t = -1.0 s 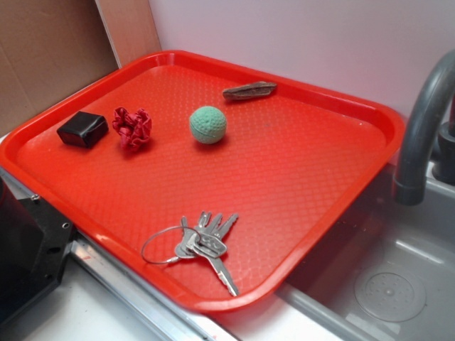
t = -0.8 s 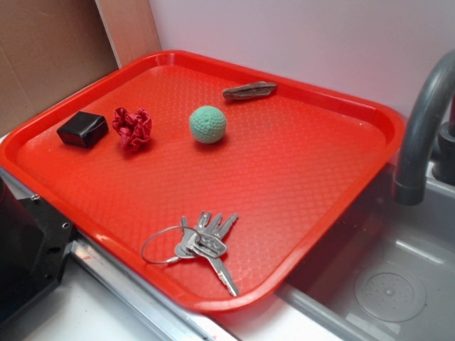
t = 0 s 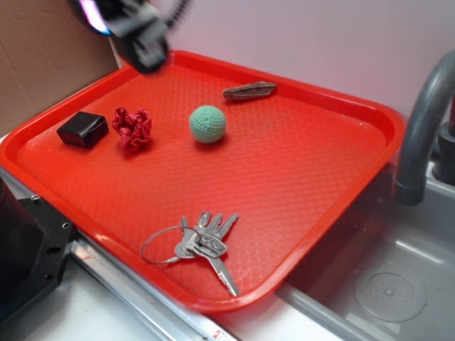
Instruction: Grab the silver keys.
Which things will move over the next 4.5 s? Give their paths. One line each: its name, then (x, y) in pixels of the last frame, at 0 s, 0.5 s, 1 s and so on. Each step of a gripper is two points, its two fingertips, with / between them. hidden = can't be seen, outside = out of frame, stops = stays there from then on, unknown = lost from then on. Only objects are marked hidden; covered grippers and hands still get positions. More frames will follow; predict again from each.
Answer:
silver keys on a wire ring: (202, 246) (202, 246) (202, 246) (202, 246) (202, 246) (202, 246) (200, 246) (172, 222) (50, 98) (45, 51)
robot's right gripper: (126, 43)/(159, 73) (201, 156)/(224, 200) (146, 195)/(161, 251) (123, 183)/(131, 243) (167, 220)/(175, 273) (190, 245)/(194, 276) (183, 242)/(185, 257) (172, 215)/(175, 230) (44, 43)/(52, 47) outside

